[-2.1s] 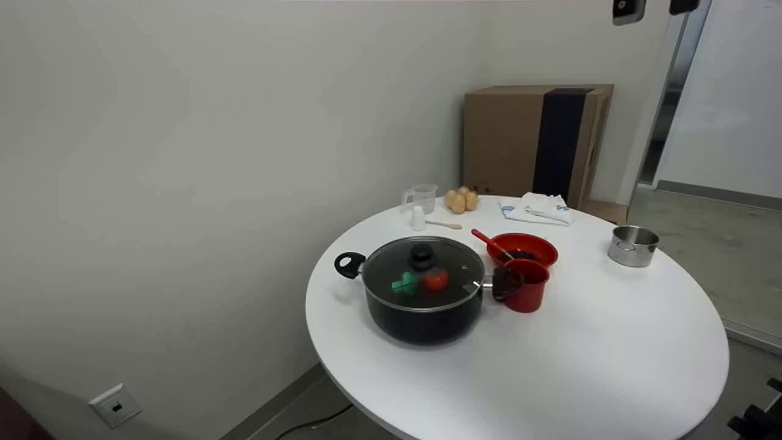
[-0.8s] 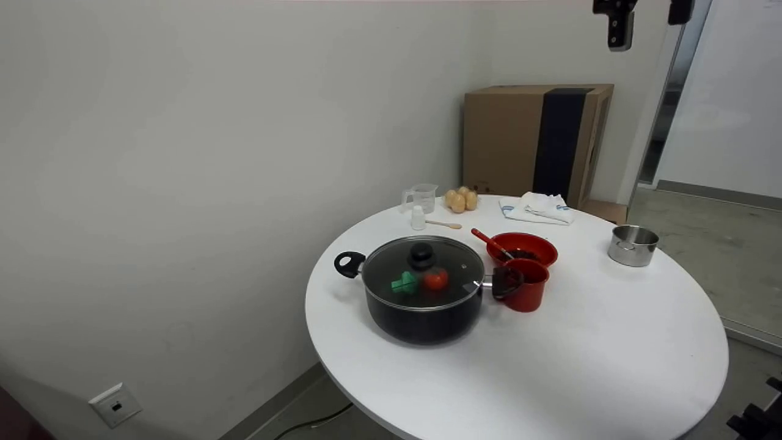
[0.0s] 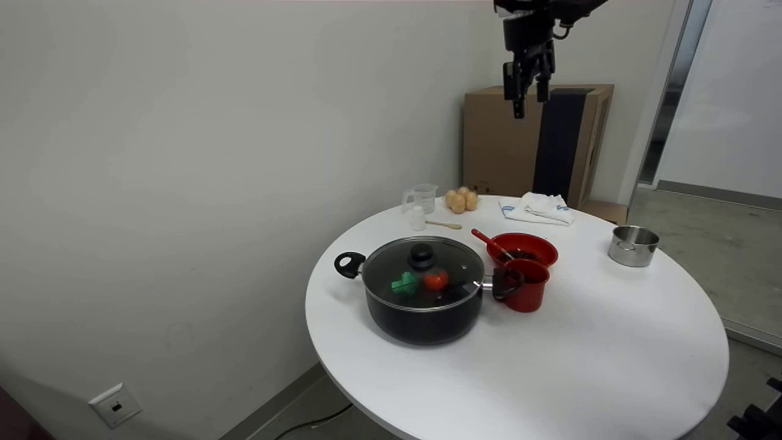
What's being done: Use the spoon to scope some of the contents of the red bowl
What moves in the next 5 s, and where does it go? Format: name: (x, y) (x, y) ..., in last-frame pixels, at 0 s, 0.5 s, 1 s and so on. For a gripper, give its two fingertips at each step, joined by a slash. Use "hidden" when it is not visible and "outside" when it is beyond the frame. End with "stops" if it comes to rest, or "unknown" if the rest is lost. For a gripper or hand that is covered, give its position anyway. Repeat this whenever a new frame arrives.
gripper: (542, 102)/(521, 120) (540, 105)/(519, 123) (539, 109)/(523, 127) (520, 138)/(512, 155) (502, 188)/(503, 205) (494, 201)/(500, 216) (495, 192)/(497, 209) (496, 197)/(497, 216) (498, 211)/(498, 230) (485, 238)/(486, 256) (479, 241)/(480, 258)

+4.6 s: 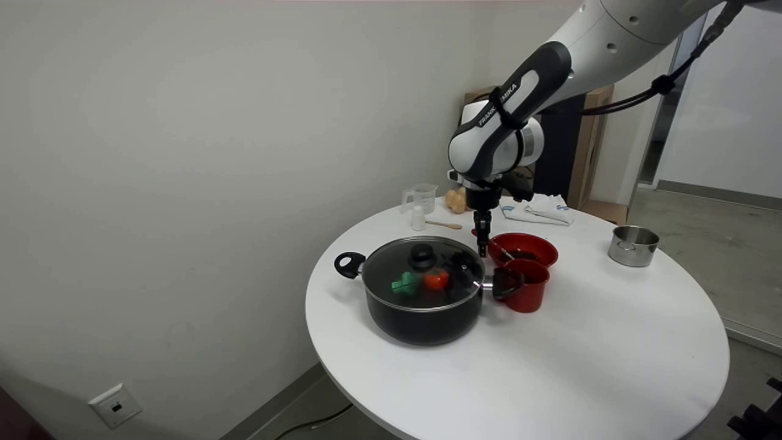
metal spoon with red handle: (496, 247) (496, 247) (498, 248) (499, 249) (501, 248) (502, 240) (499, 236) (489, 247) (481, 254) stops
red bowl: (522, 253) (522, 253) (521, 253) (519, 252) (518, 252) (515, 253) (513, 253) (512, 253) stops
gripper: (483, 240)/(484, 258) (479, 239)/(479, 256) (480, 232)/(480, 248) (479, 236)/(479, 241) (475, 239)/(475, 243) (474, 225)/(474, 228) (471, 219)/(473, 221) (462, 234)/(465, 236) (461, 238)/(465, 240) stops

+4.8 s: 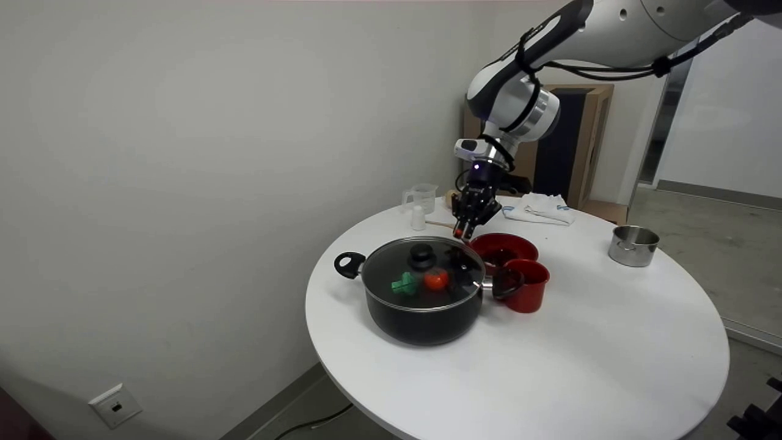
metal spoon with red handle: (479, 255) (492, 253) (506, 250) (519, 249) (533, 251) (533, 253) (530, 251) (526, 231) (522, 214) (523, 216) (521, 209)
red bowl: (502, 253) (513, 252) (523, 250) (535, 249) (548, 250) stops
gripper: (459, 241)/(465, 243) (471, 242)/(477, 244) (480, 239)/(486, 241) (504, 247)/(510, 248) (512, 250)/(517, 252) (511, 253)/(516, 254) (504, 251)/(508, 251) (499, 235)/(503, 236) (491, 214)/(495, 215) (493, 218)/(497, 218) (491, 206)/(494, 207)

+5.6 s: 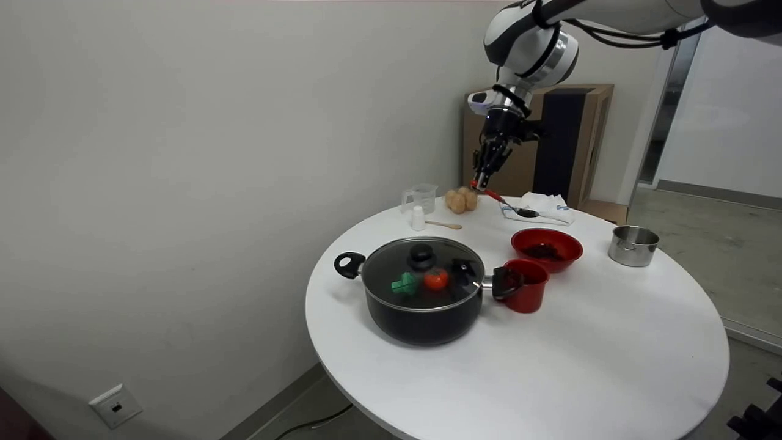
metal spoon with red handle: (505, 202) (511, 192) (516, 182) (514, 180) (504, 195) (492, 218) (488, 231) (509, 217) (525, 210) (525, 227) (524, 246)
gripper: (478, 192)/(482, 192) (478, 176)/(482, 176) (497, 157)/(503, 156) (503, 151)/(508, 151) (469, 183)/(472, 184) (446, 228)/(447, 229) (458, 215)/(460, 215) (478, 201)/(480, 201) (496, 206)/(499, 207) (501, 220)/(504, 222) (497, 236)/(501, 239)

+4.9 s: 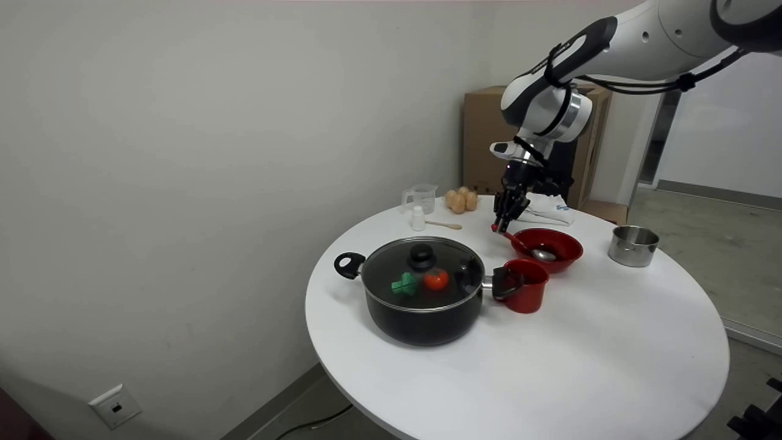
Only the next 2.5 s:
gripper: (498, 234)/(501, 236) (493, 235)/(505, 240) (497, 206)/(507, 208) (485, 168)/(479, 168) (521, 158)/(500, 156) unknown

